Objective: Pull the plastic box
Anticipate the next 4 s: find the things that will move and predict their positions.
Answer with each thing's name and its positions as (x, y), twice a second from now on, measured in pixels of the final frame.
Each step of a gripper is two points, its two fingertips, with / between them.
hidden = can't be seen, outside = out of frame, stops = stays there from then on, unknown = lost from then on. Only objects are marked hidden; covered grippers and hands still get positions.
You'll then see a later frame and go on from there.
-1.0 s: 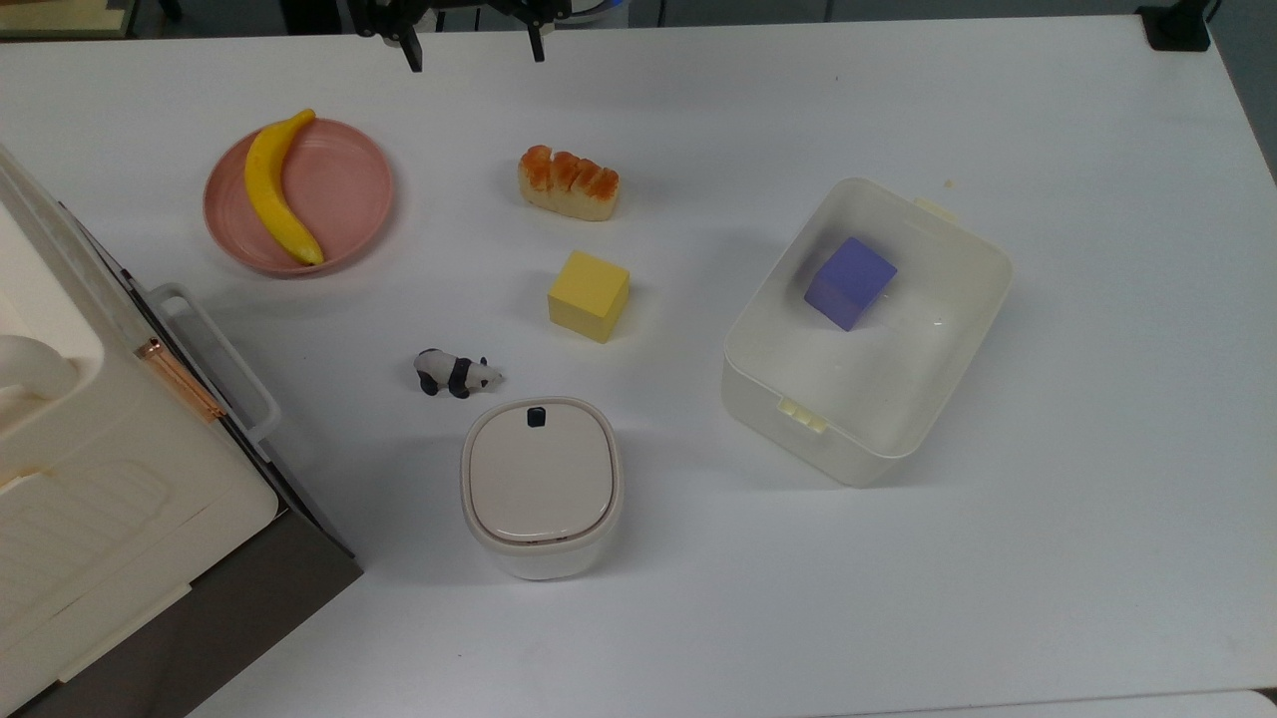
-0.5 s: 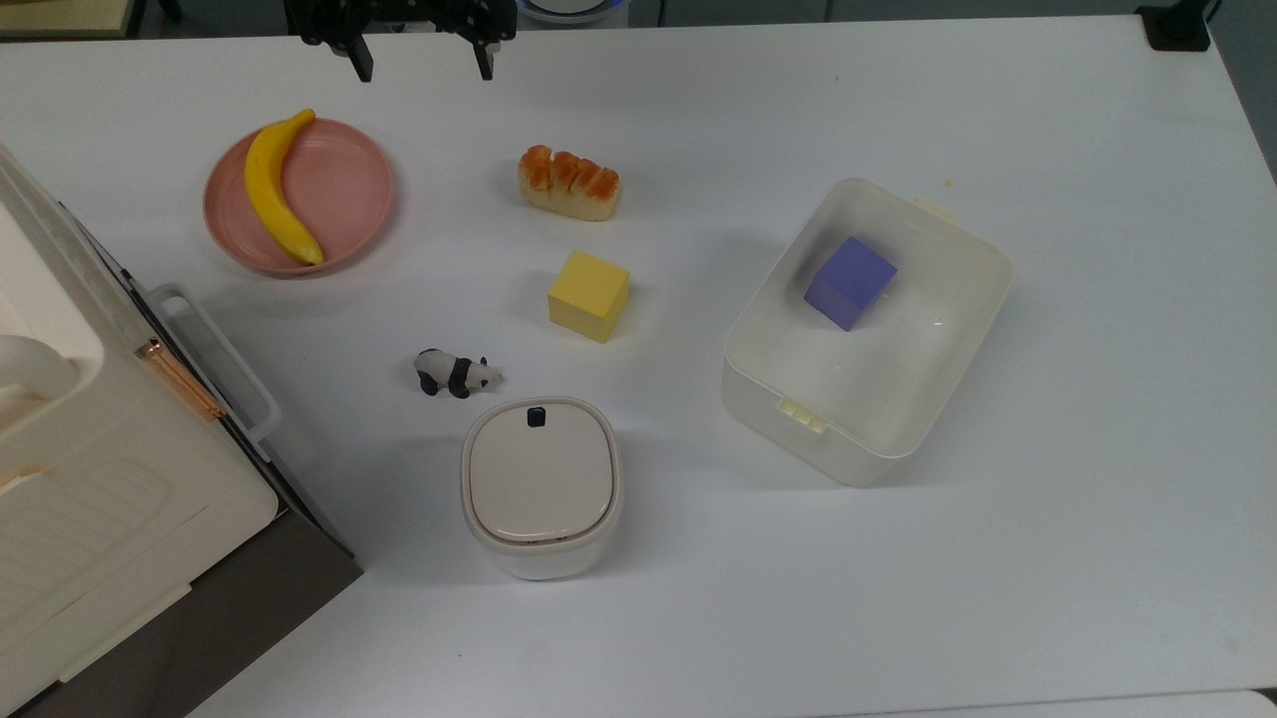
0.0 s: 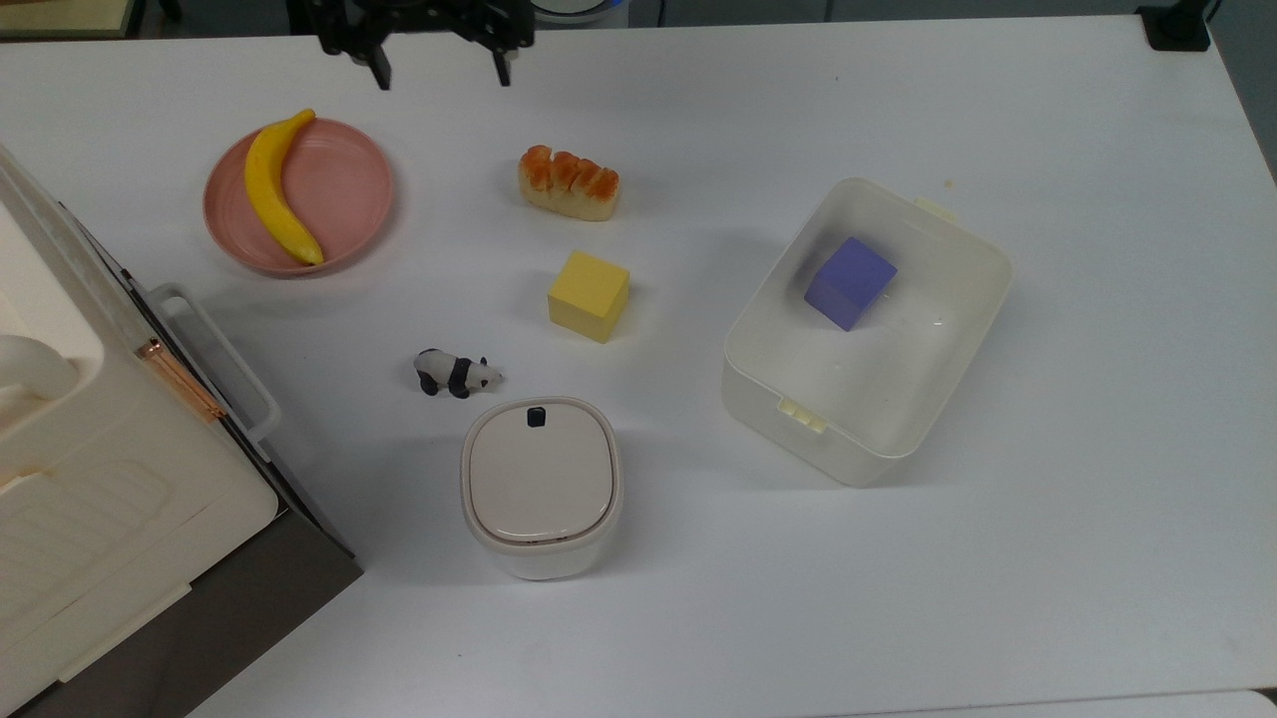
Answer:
translucent plastic box: (866, 331) (866, 331) (866, 331) (866, 331) (864, 330) (848, 321) stops
purple cube: (850, 283) (850, 283) (850, 283) (850, 283) (847, 282) (825, 271) stops
gripper: (394, 83)/(502, 80) (493, 160)/(594, 147) (576, 239)/(664, 216) (677, 243)/(755, 191) (813, 349)/(870, 291) (773, 321)/(817, 253) (688, 291)/(734, 220) (587, 195)/(669, 140) (412, 134)/(516, 104)

